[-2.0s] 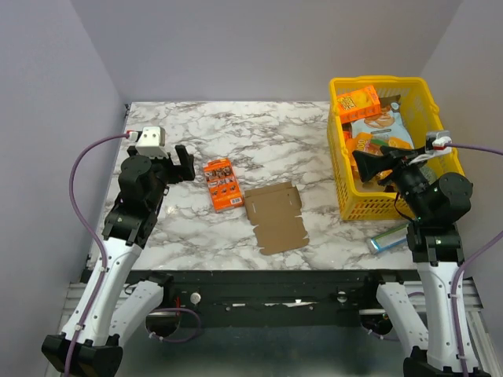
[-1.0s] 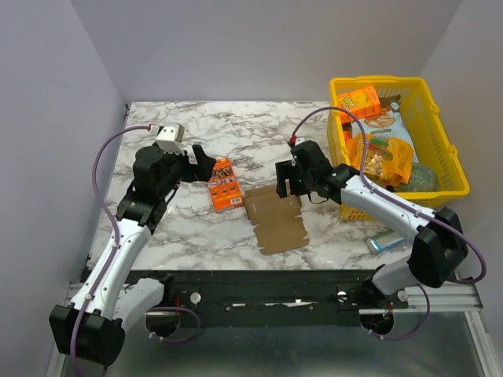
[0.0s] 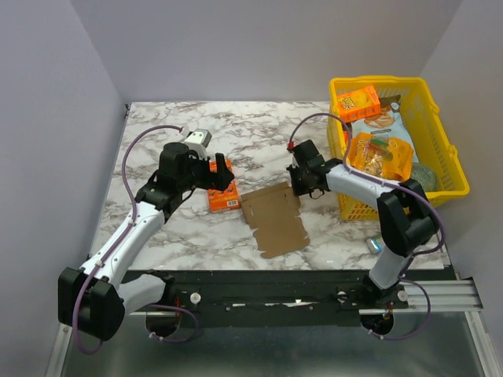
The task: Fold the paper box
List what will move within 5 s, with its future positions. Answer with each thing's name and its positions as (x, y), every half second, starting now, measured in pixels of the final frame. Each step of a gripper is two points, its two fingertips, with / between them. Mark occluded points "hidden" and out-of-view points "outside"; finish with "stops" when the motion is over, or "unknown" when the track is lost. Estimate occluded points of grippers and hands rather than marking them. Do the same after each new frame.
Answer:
brown cardboard box blank: (275, 219) (275, 204) (276, 192) (272, 195) (269, 199) (271, 211) (273, 218) (272, 219) (269, 221) (269, 231) (267, 227)
robot's left gripper: (210, 169)/(232, 174) (219, 168)/(239, 176) (227, 177)/(244, 182) (236, 178)/(245, 180) (238, 179)/(238, 179) (245, 195)/(245, 195) (246, 196)/(246, 196) (245, 197)/(245, 197) (245, 196)/(245, 196) (218, 178)/(238, 188) (244, 211)/(250, 214)
robot's right gripper: (295, 192)/(295, 192) (306, 177)/(306, 177) (311, 172)/(311, 172) (305, 175)/(305, 175) (294, 178)/(312, 173) (285, 187)/(296, 173) (280, 195)/(283, 191) (282, 193)/(284, 190) (281, 193)/(281, 193) (285, 205)/(285, 205) (286, 205)/(286, 205)

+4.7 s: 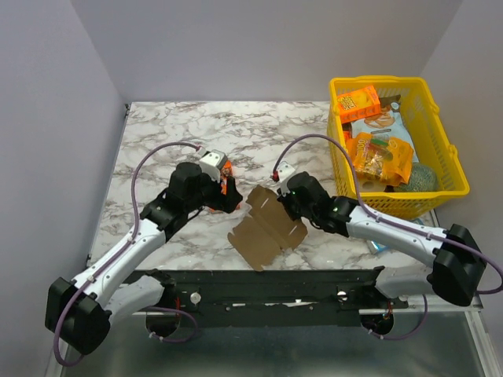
robot's left gripper: (223, 188)/(241, 196) (255, 221)/(255, 222) (257, 234)/(257, 234) (260, 233)/(260, 233) (254, 228)/(259, 229) (241, 200)/(260, 202) (253, 187)/(271, 189) (260, 189)/(271, 191) (264, 192)/(273, 194) (269, 193)/(272, 194) (268, 194)/(272, 195)
robot's right gripper: (285, 203)/(285, 203) (284, 204)/(284, 204) (280, 205)/(280, 205) (264, 216)/(264, 216) (269, 213)/(269, 213) (274, 209)/(274, 209) (274, 209)/(274, 209) (275, 208)/(275, 208) (277, 207)/(277, 207) (276, 209)/(279, 207) (271, 220)/(289, 211)

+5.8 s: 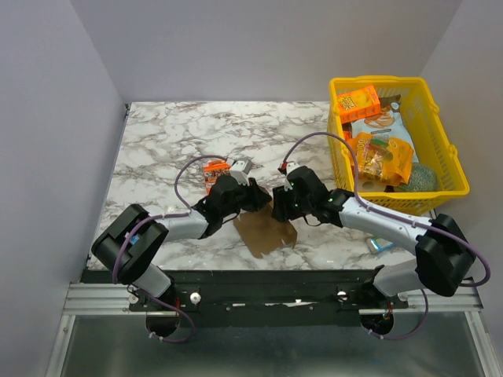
brown cardboard box blank: (265, 225) (265, 226) (266, 227) (267, 227) (270, 229) (272, 231) (273, 235) (273, 237) (270, 235) (268, 234) (263, 233)
robot's left gripper: (267, 196)/(270, 196) (268, 198)/(271, 199) (267, 198)/(274, 201) (258, 194)/(274, 200) (228, 188)/(248, 190) (240, 181)/(257, 185) (253, 188)/(266, 196) (256, 197)/(268, 205) (251, 201)/(264, 209) (242, 206)/(256, 212) (234, 203)/(247, 208)
robot's right gripper: (273, 214)/(284, 210) (273, 215)/(284, 212) (276, 216)/(283, 213) (279, 215)/(284, 213) (279, 216)/(283, 213) (279, 218)/(283, 214) (281, 219)/(285, 215) (283, 220)/(287, 216) (282, 220)/(287, 216) (275, 215)/(280, 210) (270, 214)/(274, 208)

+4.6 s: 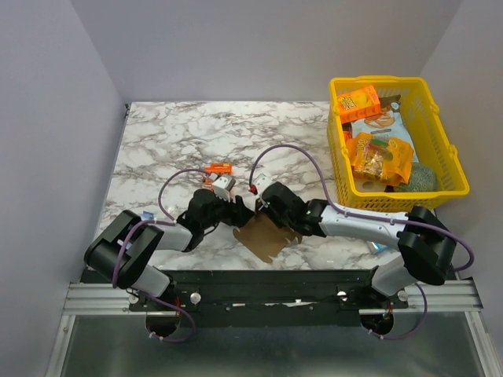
brown cardboard box blank: (267, 233) (263, 233) (263, 233) (264, 233) (264, 233) (267, 236) (264, 231) (255, 222) (249, 218) stops
robot's left gripper: (240, 205)/(254, 211) (234, 202)/(247, 207) (230, 193)/(248, 202) (241, 190)/(257, 201) (248, 193)/(259, 203) (257, 197)/(257, 197) (248, 198)/(248, 198) (233, 194)/(233, 194) (226, 194)/(226, 194) stops
robot's right gripper: (273, 214)/(278, 209) (270, 214)/(274, 208) (270, 212)/(273, 207) (271, 211)/(274, 206) (270, 210)/(273, 206) (269, 211)/(273, 205) (270, 210)/(288, 197) (270, 196)/(290, 199) (253, 196)/(262, 208) (250, 182)/(255, 193) (253, 185)/(255, 191)

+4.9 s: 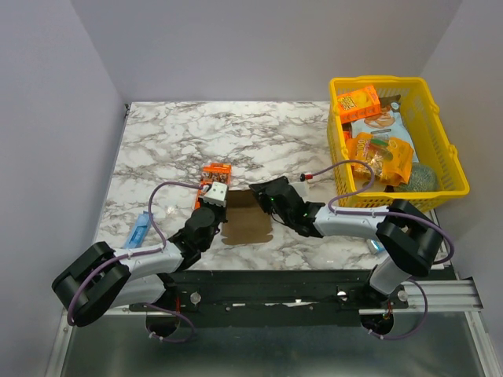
brown cardboard box blank: (247, 218) (249, 218) (255, 219) (259, 221) (260, 221) (263, 221) stops
robot's left gripper: (223, 193)/(223, 193) (223, 194)/(223, 194) (224, 192)/(241, 199) (217, 187)/(238, 195) (207, 198)/(226, 199) (219, 205)/(237, 208) (222, 211)/(239, 215) (227, 210)/(241, 215) (233, 210)/(246, 216) (235, 208)/(246, 213) (240, 206)/(245, 207)
robot's right gripper: (252, 185)/(255, 192) (254, 187)/(254, 187) (258, 190)/(258, 190) (263, 194)/(263, 194) stops

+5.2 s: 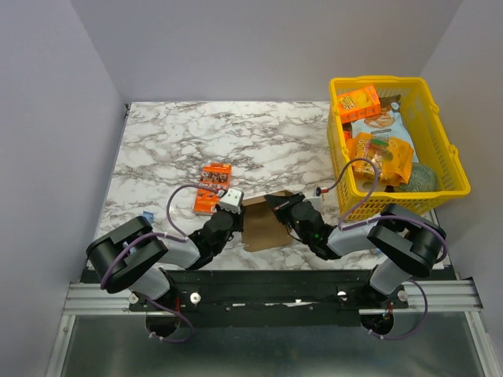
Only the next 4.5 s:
robot's left gripper: (240, 205)/(244, 206) (241, 204)/(244, 204) (242, 203)/(245, 203) (236, 206)/(246, 207) (225, 210)/(247, 215) (228, 212)/(246, 218) (218, 202)/(237, 208) (218, 212)/(236, 215) (231, 215)/(242, 219) (237, 213)/(246, 217)

